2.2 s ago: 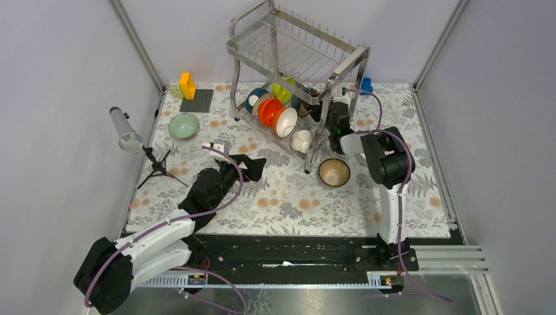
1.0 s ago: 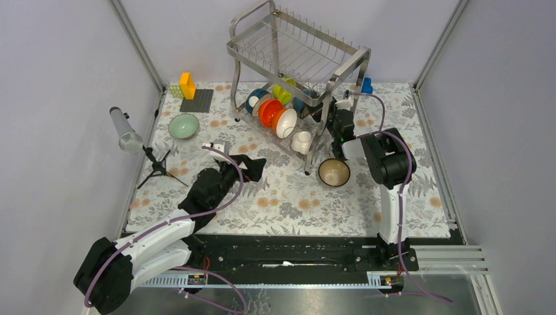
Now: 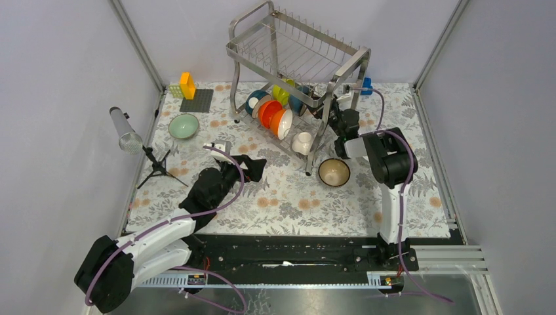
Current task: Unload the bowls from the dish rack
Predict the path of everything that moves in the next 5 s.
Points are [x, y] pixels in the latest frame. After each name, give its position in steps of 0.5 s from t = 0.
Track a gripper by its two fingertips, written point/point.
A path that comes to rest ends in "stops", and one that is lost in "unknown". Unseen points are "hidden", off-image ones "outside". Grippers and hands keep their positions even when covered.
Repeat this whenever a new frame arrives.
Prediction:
dark blue bowl with tan interior: [300, 100] [317, 107] [342, 120] [368, 145] [375, 149] stops
robot's left gripper: [245, 156]/[265, 159] [245, 155]/[265, 159] [249, 151]/[265, 154] [230, 139]/[234, 148] [228, 142]/[242, 145] [242, 155]/[261, 154] [244, 161]/[264, 159] [252, 160]/[270, 157] [250, 164]/[270, 159] [251, 163]/[270, 159] [255, 160]/[274, 162]
robot's right gripper: [302, 96]/[302, 96] [315, 103]/[315, 104] [345, 117]/[346, 117] [360, 142]/[361, 142] [367, 135]/[368, 135] [362, 143]/[363, 143] [357, 143]/[367, 143] [360, 144]/[365, 143] [362, 145]/[364, 145] [357, 145]/[372, 145] [337, 147]/[358, 147]

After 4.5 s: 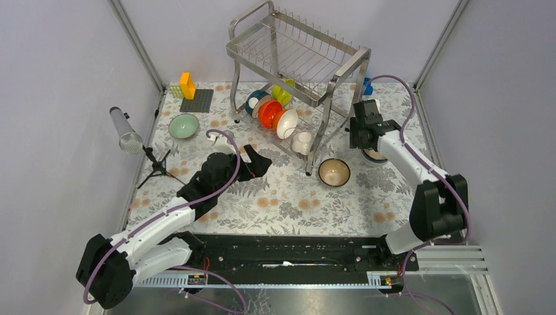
orange bowl with white interior: [285, 124] [285, 124] [285, 124] [285, 124] [285, 124] [286, 123] [287, 122] [284, 120] [279, 118] [274, 111] [264, 113]
robot's left gripper: [251, 164]/[270, 160] [256, 160]/[275, 162] [258, 147]/[275, 148] [258, 131]/[274, 131] [267, 127]/[283, 128] [270, 122]/[283, 123] [276, 121]/[281, 121] [271, 122]/[277, 123] [267, 119]/[267, 119] [263, 113]/[263, 113] [252, 115]/[252, 115]
robot's right gripper: [356, 144]/[372, 144] [336, 148]/[358, 148] [342, 149]/[364, 152] [346, 149]/[368, 152] [345, 153]/[366, 157] stops

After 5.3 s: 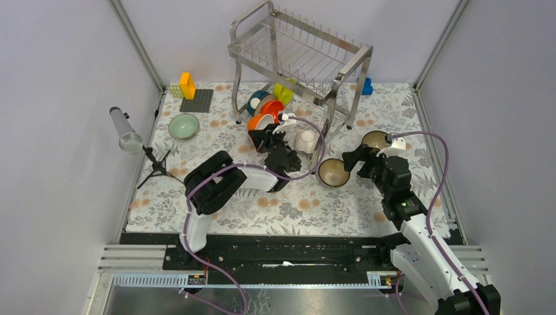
orange bowl with white interior: [261, 124] [245, 130] [248, 127] [242, 147] [225, 140] [221, 126] [219, 118] stops
robot's left gripper: [250, 130]/[251, 130] [234, 140]/[234, 140] [231, 134]/[231, 134] [229, 155]/[229, 155] [216, 152]/[216, 152] [213, 138]/[213, 138] [212, 129]/[213, 127] [208, 127]/[209, 123] [211, 127]/[212, 122] [218, 135]/[219, 128] [246, 146]/[249, 140]

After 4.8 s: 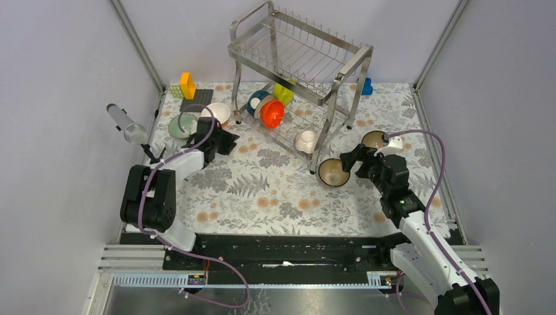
robot's left gripper: [235, 143]/[238, 136] [257, 141]/[263, 138] [252, 119]/[262, 118] [255, 110]/[268, 110] [258, 109]/[270, 110] [258, 122]/[270, 124] [261, 114]/[273, 117] [258, 110]/[268, 112] [262, 109]/[262, 109] [263, 104]/[264, 104] [260, 113]/[260, 113]

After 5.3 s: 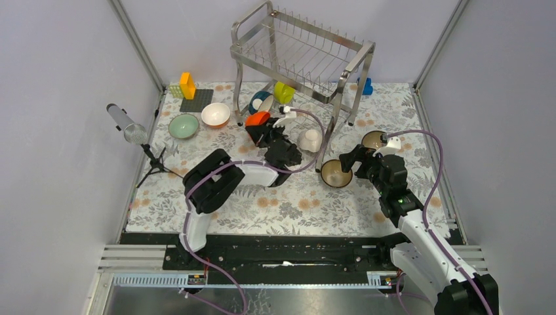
red-orange bowl: [258, 123] [233, 130] [241, 127] [235, 137] [219, 141] [211, 140] stops
robot's left gripper: [248, 126]/[248, 126] [222, 140]/[222, 140] [227, 135]/[227, 135] [225, 145]/[225, 145] [212, 153]/[212, 153] [206, 150]/[206, 150] [205, 152]/[208, 144] [226, 149]/[232, 142] [235, 133]/[247, 131] [243, 121]/[254, 122] [244, 116]/[257, 120]

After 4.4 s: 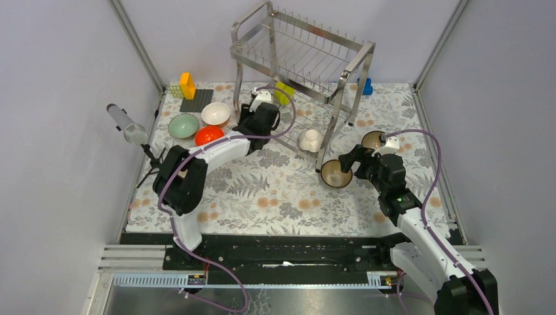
teal bowl with white interior: [261, 104] [261, 104] [261, 104] [261, 104] [259, 106] [257, 110] [263, 102] [265, 110] [262, 134] [258, 156] [252, 156]
dark brown bowl with tan interior: [336, 173] [336, 173] [336, 173] [336, 173] [338, 175] [345, 178] stops
robot's left gripper: [242, 122]/[253, 122] [245, 117]/[257, 121] [249, 112]/[259, 117] [251, 104]/[256, 108] [252, 104]/[252, 104] [251, 105]/[251, 105] [252, 97]/[252, 97] [255, 108]/[255, 108] [255, 136]/[255, 136] [242, 160]/[243, 160] [238, 163]/[238, 162]
robot's right gripper: [340, 156]/[361, 159] [340, 156]/[360, 159] [340, 156]/[360, 159] [339, 156]/[360, 160] [339, 156]/[360, 160] [339, 156]/[360, 159] [339, 156]/[360, 159] [334, 159]/[354, 160] [329, 156]/[339, 156] [327, 153]/[332, 153] [325, 138]/[329, 139]

